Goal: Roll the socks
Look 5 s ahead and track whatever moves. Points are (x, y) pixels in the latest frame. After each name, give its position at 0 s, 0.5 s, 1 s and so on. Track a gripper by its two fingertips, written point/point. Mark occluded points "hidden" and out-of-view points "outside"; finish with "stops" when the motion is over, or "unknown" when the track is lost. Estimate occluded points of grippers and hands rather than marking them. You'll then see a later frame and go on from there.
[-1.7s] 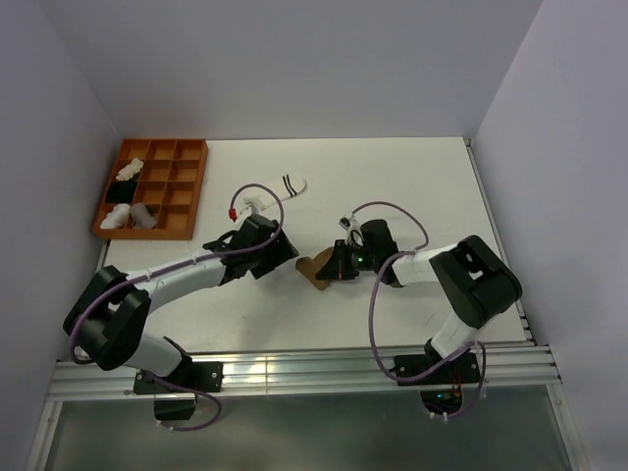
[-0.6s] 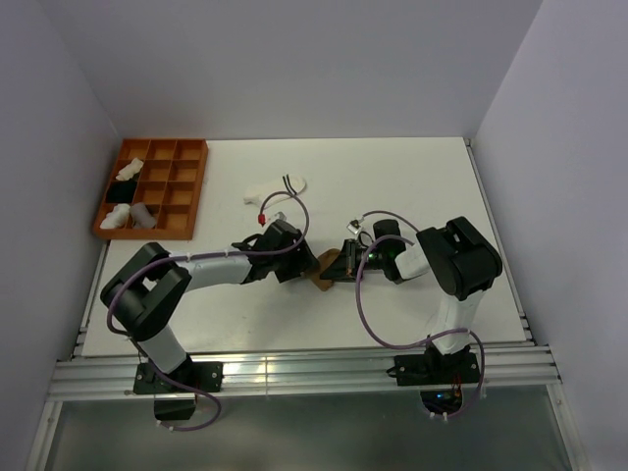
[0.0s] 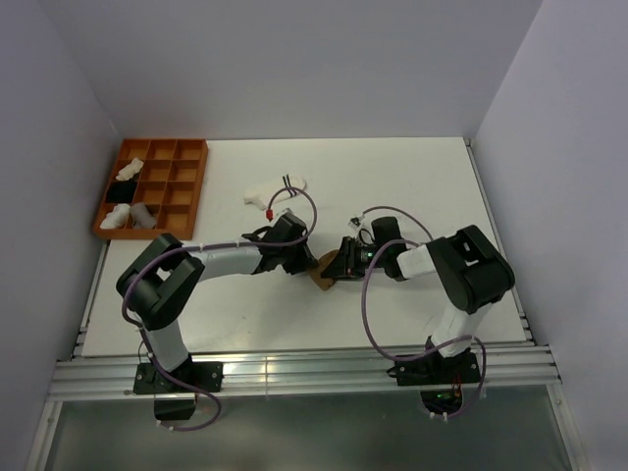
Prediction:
robot's left gripper: (311, 267)/(316, 264) (310, 269)/(316, 267) (310, 269)/(316, 267) (308, 269)/(314, 267) (297, 272)/(316, 264) (285, 271)/(309, 258) (292, 272)/(315, 260) (301, 271)/(316, 262) (310, 267)/(317, 263) stops
robot's right gripper: (323, 274)/(327, 276) (320, 274)/(336, 268) (311, 286)/(327, 275) (317, 285)/(325, 279) (322, 280)/(322, 280) (320, 276)/(322, 276) (320, 276)/(321, 277) (320, 277)/(322, 278) (324, 274)/(332, 275) (319, 275)/(333, 268) (311, 285)/(326, 275)

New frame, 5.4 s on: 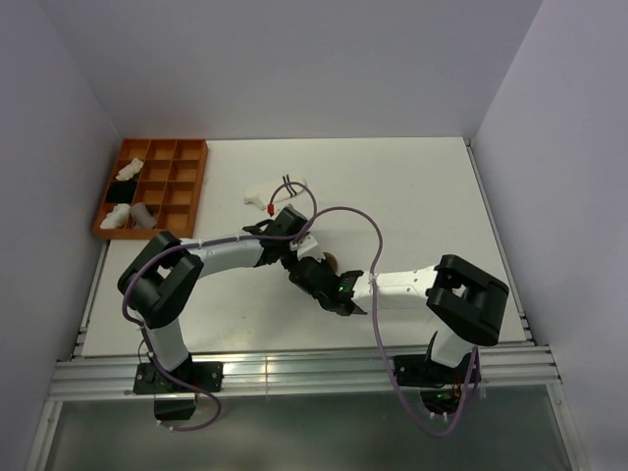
brown sock: (320, 268) hidden (314, 268) (312, 270) (312, 271) hidden hidden hidden hidden hidden (307, 269)
robot's left gripper: (308, 266)/(315, 263) (299, 268)/(318, 261) (281, 267)/(306, 255) (287, 269)/(309, 258) (295, 268)/(314, 258) (302, 265)/(308, 262) (301, 265)/(307, 262) (301, 266)/(307, 263) (301, 266)/(307, 263) (288, 268)/(311, 258) (261, 262)/(284, 247)
robot's right gripper: (317, 277)/(321, 274) (317, 279)/(317, 279) (318, 274)/(318, 274) (317, 274)/(317, 274) (317, 274)/(317, 274) (315, 271)/(322, 271) (306, 278)/(324, 265) (306, 289)/(321, 275) (313, 280)/(313, 280) stops

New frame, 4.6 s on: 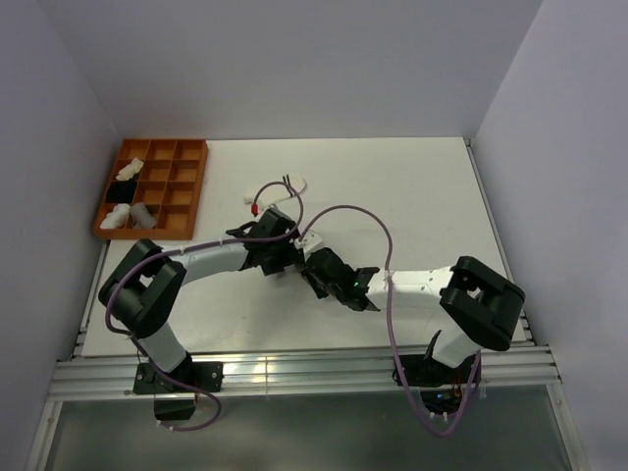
brown sock: hidden (307, 269) (306, 270) (306, 271) (307, 271) (308, 269) (307, 264) (252, 229) (196, 199) (172, 202) (170, 210)
robot's left gripper: (283, 267)/(307, 257) (260, 262)/(282, 247) (287, 277)/(307, 265) (295, 273)/(313, 262) (297, 271)/(315, 260) (302, 268)/(310, 264) (304, 265)/(313, 260) (269, 245)/(278, 241) (186, 195)/(194, 188) (151, 193)/(158, 185) (163, 209)/(170, 202)
robot's right gripper: (314, 280)/(315, 278) (313, 277)/(316, 276) (309, 276)/(311, 276) (310, 277)/(311, 278) (310, 277)/(311, 279) (311, 277)/(312, 279) (324, 266)/(338, 271) (366, 247)/(386, 248) (386, 233)/(414, 234) (384, 235)/(412, 235) (381, 235)/(410, 236)

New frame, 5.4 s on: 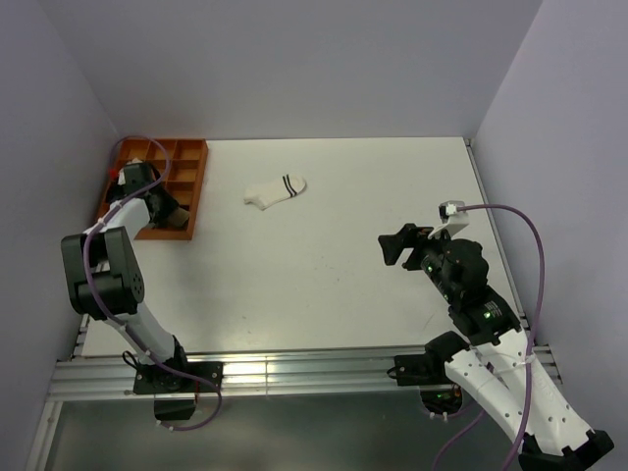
white sock with black stripes: (275, 191) (275, 191) (275, 191) (275, 191) (275, 191) (275, 191) (275, 191) (275, 191) (275, 191) (277, 191) (293, 206)
robot's left gripper: (168, 215)/(176, 207) (171, 213)/(178, 207) (173, 219)/(180, 213) (174, 221)/(182, 215) (175, 221)/(183, 215) (172, 232)/(187, 220) (160, 220)/(182, 203) (180, 190)/(202, 177) (251, 185)/(272, 179) (263, 194)/(282, 188) (283, 215)/(303, 206)
robot's right gripper: (381, 236)/(409, 236) (380, 236)/(408, 236) (380, 236)/(407, 236) (378, 237)/(406, 236) (377, 238)/(404, 236) (375, 238)/(402, 237) (371, 241)/(397, 238) (357, 239)/(379, 236) (359, 241)/(380, 238) (359, 247)/(380, 243) (359, 249)/(379, 244)

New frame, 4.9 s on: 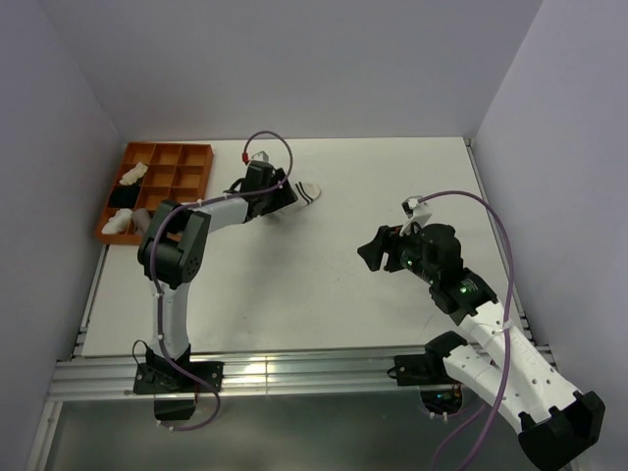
white sock with black stripes: (289, 199) (319, 260) (319, 260) (315, 253) (312, 250) (312, 250) hidden (309, 252) (307, 253) stops
robot's left gripper: (278, 208)/(297, 200) (302, 260)/(325, 253) (277, 246)/(300, 238) (219, 236)/(249, 223) (192, 237)/(225, 226) (180, 237)/(212, 223) stops
robot's right gripper: (359, 249)/(379, 244) (355, 250)/(373, 246) (339, 261)/(349, 262) (329, 248)/(338, 248) (313, 224)/(322, 220) (289, 264)/(296, 258) (281, 275)/(294, 264) (299, 282)/(309, 268) (296, 282)/(304, 269) (294, 277)/(299, 269) (290, 277)/(290, 277)

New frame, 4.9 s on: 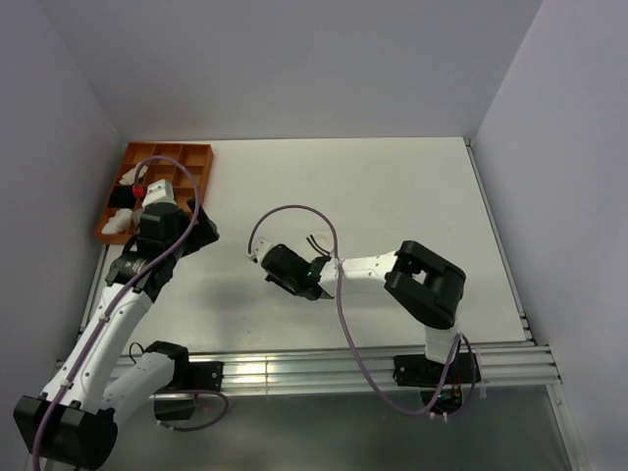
robot's left gripper: (183, 238)/(213, 225) (196, 242)/(224, 230) (230, 270)/(252, 258) (254, 275)/(271, 268) (263, 271)/(277, 264) (267, 269)/(278, 264) (274, 263)/(274, 262) (258, 273)/(270, 266) (254, 282)/(266, 276) (254, 284)/(267, 279) (264, 279)/(275, 276)

